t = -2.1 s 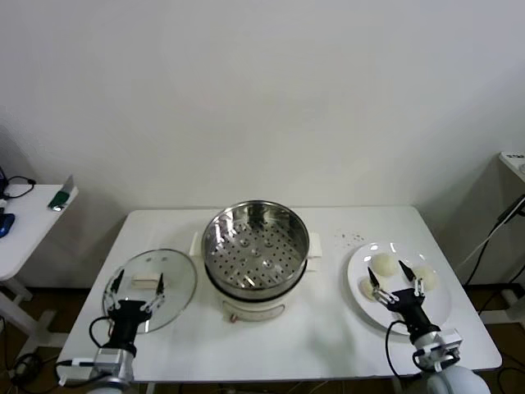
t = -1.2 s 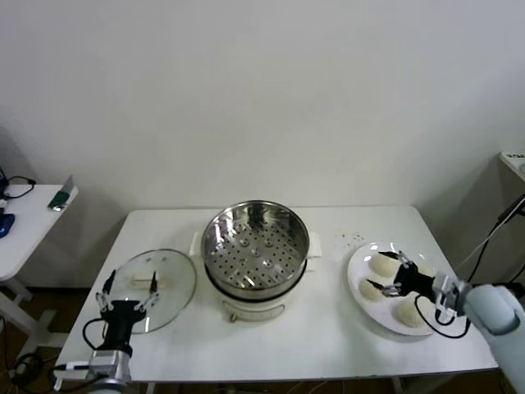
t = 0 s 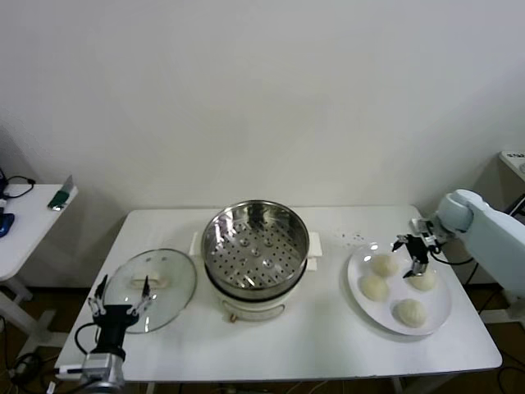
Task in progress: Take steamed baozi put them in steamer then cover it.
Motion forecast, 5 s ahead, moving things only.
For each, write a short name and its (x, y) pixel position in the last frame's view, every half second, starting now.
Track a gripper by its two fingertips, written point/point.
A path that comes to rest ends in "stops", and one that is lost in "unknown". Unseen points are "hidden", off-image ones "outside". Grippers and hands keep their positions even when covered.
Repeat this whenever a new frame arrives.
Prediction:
white baozi: (384, 264) (384, 264) (385, 262) (385, 259) (355, 233) (313, 198) (272, 210) (254, 222) (256, 228) stops
robot's left gripper: (105, 277)/(145, 277) (104, 281)/(143, 281) (103, 281)/(142, 281) (100, 284)/(140, 284) (102, 286)/(142, 286) (108, 290)/(147, 290) (110, 289)/(149, 290) (109, 294)/(148, 295) (107, 297)/(146, 297) stops
robot's right gripper: (390, 250)/(400, 277) (380, 250)/(390, 275) (378, 255)/(388, 277) (380, 250)/(390, 271) (354, 215)/(369, 234) (291, 194)/(316, 204) (243, 212)/(270, 213) (241, 227)/(266, 226) (241, 230)/(270, 229) (246, 221)/(277, 224) (294, 209)/(319, 230)

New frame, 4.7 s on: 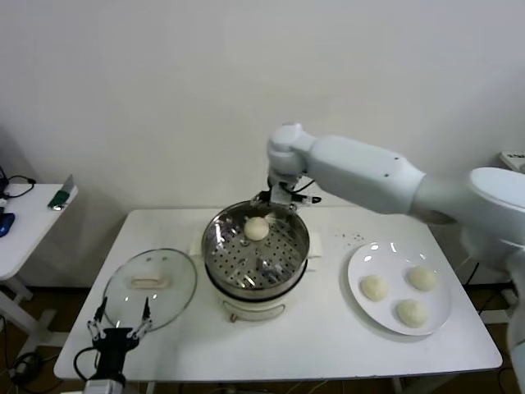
white baozi: (374, 287) (374, 287) (374, 287) (374, 287) (374, 287) (373, 283) (363, 255) (326, 211) (266, 201) (238, 232) (234, 251)
robot's left gripper: (105, 299)/(145, 299) (108, 299)/(148, 300) (107, 302)/(147, 302) (102, 308)/(143, 308) (99, 312)/(140, 312) (96, 308)/(137, 306) (98, 305)/(140, 304) (104, 305)/(145, 304) (108, 305)/(148, 306) stops
robot's right gripper: (262, 214)/(291, 224) (326, 215)/(345, 241) (368, 246)/(379, 274) (374, 268)/(383, 296) (369, 274)/(377, 301) (368, 275)/(375, 297) (362, 245)/(367, 266) (321, 191)/(325, 212) (258, 193)/(262, 215) (232, 227)/(237, 249) (231, 242)/(237, 265)

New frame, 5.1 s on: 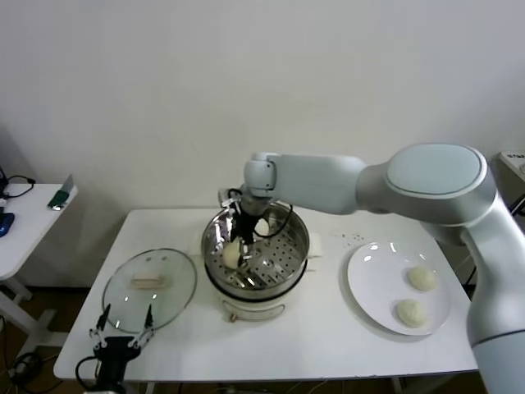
white baozi: (411, 313) (411, 313) (411, 313) (411, 313) (411, 313) (411, 313) (411, 313) (401, 293) (389, 268) (350, 238) (298, 228)
robot's right gripper: (231, 242)/(238, 267) (243, 231)/(252, 258) (299, 229)/(311, 258) (367, 260)/(382, 291) (400, 286)/(416, 317) (407, 299)/(423, 329) (403, 299)/(419, 329) (400, 297)/(415, 322) (386, 272)/(401, 295) (339, 222)/(362, 239) (279, 226)/(307, 232)

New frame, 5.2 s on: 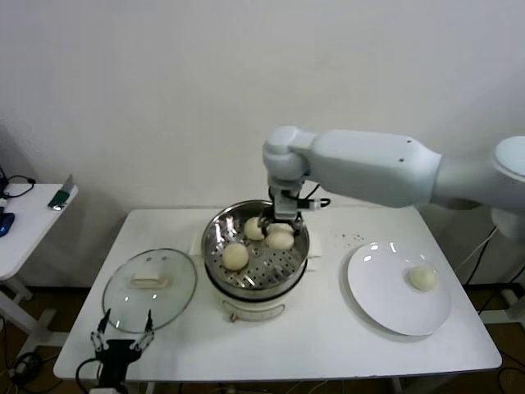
white baozi: (280, 237) (263, 264) (261, 272) stops
white baozi: (422, 278) (422, 278) (422, 278) (422, 278) (422, 278) (422, 278) (422, 278) (423, 278) (423, 277) (399, 243) (352, 207)
robot's left gripper: (109, 310)/(148, 311) (108, 312)/(147, 312) (110, 315)/(148, 315) (111, 318)/(150, 318) (115, 312)/(153, 313) (116, 308)/(154, 309) (113, 313)/(152, 313) (114, 314)/(153, 315) (114, 316)/(153, 316) (118, 312)/(157, 313) (128, 309)/(166, 311)
robot's right gripper: (264, 240)/(293, 242) (246, 271)/(275, 269) (244, 274)/(277, 270) (261, 238)/(294, 242) (337, 212)/(360, 235) (401, 241)/(418, 269) (419, 261)/(432, 288) (413, 265)/(425, 292) (415, 267)/(426, 290) (397, 240)/(405, 262) (347, 192)/(351, 215)

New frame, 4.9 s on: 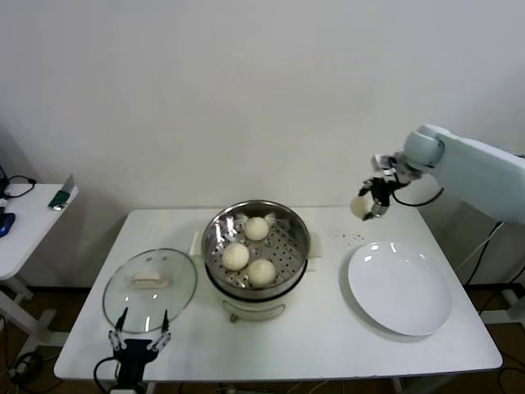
white baozi: (363, 207) (310, 206) (282, 223) (280, 241) stops
robot's left gripper: (125, 310)/(163, 311) (140, 303)/(177, 307) (138, 299)/(175, 303) (136, 297)/(172, 301) (136, 297)/(173, 301) (136, 296)/(173, 300) (132, 294)/(169, 298) (123, 288)/(161, 293) (114, 275)/(150, 285) (126, 262)/(147, 281) (142, 267)/(149, 288)
robot's right gripper: (359, 200)/(363, 222) (300, 190)/(305, 212) (275, 215)/(282, 237) (275, 233)/(282, 255) (276, 232)/(285, 257) (278, 212)/(286, 239) (287, 185)/(284, 214) (312, 177)/(296, 202) (349, 192)/(324, 207) (385, 223)/(358, 231) (396, 239)/(368, 245)

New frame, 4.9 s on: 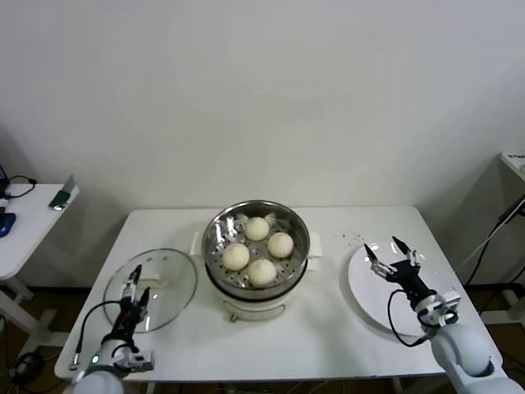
glass lid with white handle: (150, 291) (150, 291) (150, 291) (149, 290) (141, 283) (113, 270) (137, 258) (176, 246) (215, 235) (240, 240) (255, 244)
robot's left gripper: (139, 267)/(148, 288) (145, 263)/(151, 283) (142, 255)/(148, 274) (146, 257)/(150, 268) (144, 259)/(145, 260) (114, 245)/(115, 246) (104, 218)/(105, 220) (153, 206)/(154, 208) (207, 203)/(207, 205) (242, 206)/(243, 208) (253, 212)/(254, 215)
robot's right gripper: (395, 236)/(367, 243) (398, 243)/(370, 250) (394, 246)/(366, 253) (391, 248)/(363, 255) (389, 247)/(361, 254) (392, 246)/(364, 254) (390, 249)/(363, 257) (383, 248)/(356, 256) (384, 244)/(357, 252) (388, 243)/(361, 251) (389, 243)/(362, 251)

